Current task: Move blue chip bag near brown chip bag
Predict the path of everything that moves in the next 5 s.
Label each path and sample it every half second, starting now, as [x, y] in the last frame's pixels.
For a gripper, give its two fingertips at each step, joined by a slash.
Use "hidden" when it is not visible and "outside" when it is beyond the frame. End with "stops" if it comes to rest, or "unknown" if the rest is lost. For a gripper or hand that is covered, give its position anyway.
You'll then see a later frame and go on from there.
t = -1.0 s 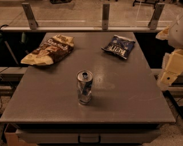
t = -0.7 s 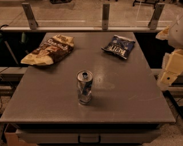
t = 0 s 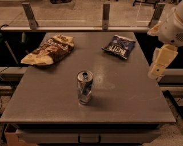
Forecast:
blue chip bag: [119, 47] [119, 47] [119, 47] [119, 47] [119, 47] [118, 47] [117, 48] [117, 47] [121, 41] [122, 34] [117, 32]
robot gripper: [151, 76]/[148, 33] [147, 76]/[146, 34] [134, 71]/[136, 33] [123, 64]/[130, 31] [117, 60]/[126, 32] [113, 59]/[122, 38] [112, 56]/[118, 44] [114, 53]/[118, 45] [118, 46]/[121, 40] [119, 40]/[122, 34] [115, 39]/[118, 33]

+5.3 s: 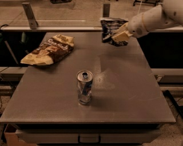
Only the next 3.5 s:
blue chip bag: [114, 32] [100, 34] [86, 40] [83, 42] [81, 42] stops
robot gripper: [113, 39]/[116, 33] [99, 41]/[101, 35] [87, 46]/[88, 40] [83, 48]/[85, 42] [80, 50]/[82, 43] [84, 51]/[87, 33] [87, 52]/[91, 23] [106, 45]/[115, 13]

